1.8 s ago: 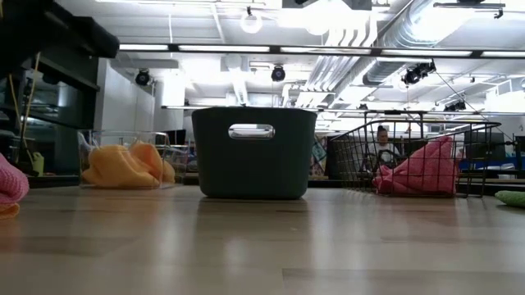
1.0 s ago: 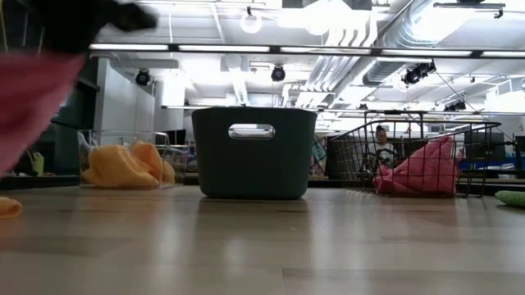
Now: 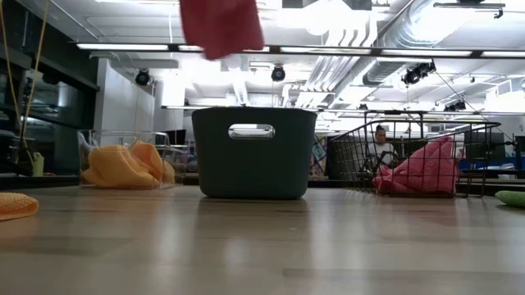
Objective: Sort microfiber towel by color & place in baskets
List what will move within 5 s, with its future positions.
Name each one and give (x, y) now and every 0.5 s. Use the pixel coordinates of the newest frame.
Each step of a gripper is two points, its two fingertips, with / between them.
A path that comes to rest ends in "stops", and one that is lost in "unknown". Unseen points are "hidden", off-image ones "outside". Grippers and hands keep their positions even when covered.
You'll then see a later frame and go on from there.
pink microfiber towel: (221, 12) (234, 12) (242, 9) (294, 9) (389, 42) (405, 104) (410, 135) (414, 146) (414, 152) (415, 158) (415, 161)
green microfiber towel: (515, 198) (515, 198) (515, 198) (515, 198) (515, 198) (515, 198) (515, 198) (515, 198) (515, 198) (515, 198) (505, 186)
pink microfiber towel: (420, 171) (420, 171) (420, 171) (420, 171) (420, 171) (420, 172) (418, 176) (412, 178) (405, 178) (398, 179) (395, 179)
robot's right gripper: outside outside outside outside (369, 22)/(369, 22) (379, 91)/(379, 91) (390, 137)/(391, 137) (376, 125)/(392, 129) (403, 73)/(423, 91) outside outside

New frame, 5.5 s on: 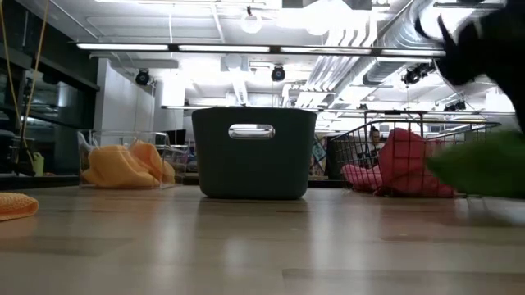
green microfiber towel: (488, 166) (274, 63) (258, 90) (256, 126) (253, 138) stops
orange microfiber towel: (12, 206) (12, 206) (12, 206) (12, 206) (12, 206) (12, 206) (12, 205) (12, 204) (64, 145) (151, 49) (158, 55)
robot's left gripper: outside outside outside outside outside outside (50, 101)/(18, 90) outside outside outside (156, 25)/(156, 25)
robot's right gripper: outside outside (245, 42)/(245, 42) (242, 103)/(246, 109) (250, 46)/(263, 78) outside/(306, 27) (313, 13)/(324, 43) (319, 20)/(329, 49) (318, 22)/(330, 50) stops

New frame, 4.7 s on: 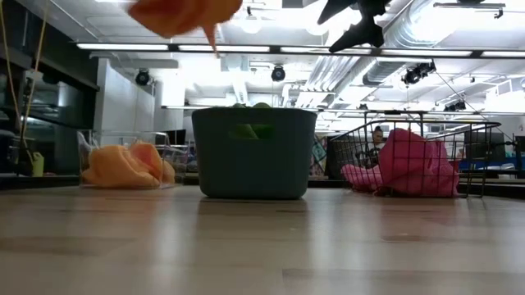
orange microfiber towel: (185, 10) (140, 84) (156, 127) (131, 146) (148, 148) (138, 153) (137, 152) (136, 155) (136, 160) (139, 152) (139, 152)
robot's left gripper: outside (137, 47)/(137, 47) (158, 94)/(158, 94) (127, 118)/(127, 118) (160, 124)/(160, 124) (140, 136)/(140, 136) (145, 123)/(150, 121) (149, 105)/(156, 103) (136, 151)/(144, 150) (170, 60)/(177, 51) (163, 28)/(162, 17)
robot's right gripper: (318, 26)/(330, 51) (317, 26)/(331, 52) (316, 28)/(332, 53) (316, 28)/(332, 53) (316, 29)/(332, 54) (316, 29)/(333, 54) (316, 29)/(333, 54) (316, 29)/(333, 54) (312, 38)/(330, 62) outside/(329, 26) outside/(344, 21)

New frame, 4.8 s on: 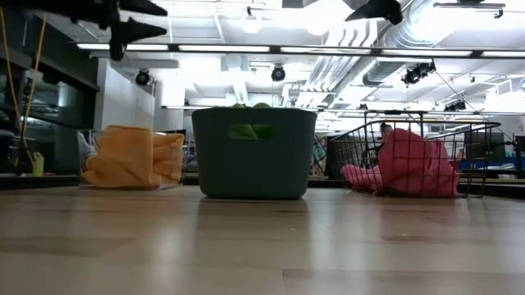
robot's left gripper: (170, 22)/(171, 6) (152, 36)/(152, 35) (146, 43)/(146, 43) (146, 44)/(146, 44) (146, 44)/(146, 44) (146, 46)/(146, 46) (138, 35)/(138, 35) (132, 34)/(132, 34) stops
robot's right gripper: outside/(344, 22) (340, 0)/(349, 25) (401, 28)/(401, 29) (416, 51)/(416, 51) (415, 48)/(415, 48) (414, 74)/(414, 74) stops

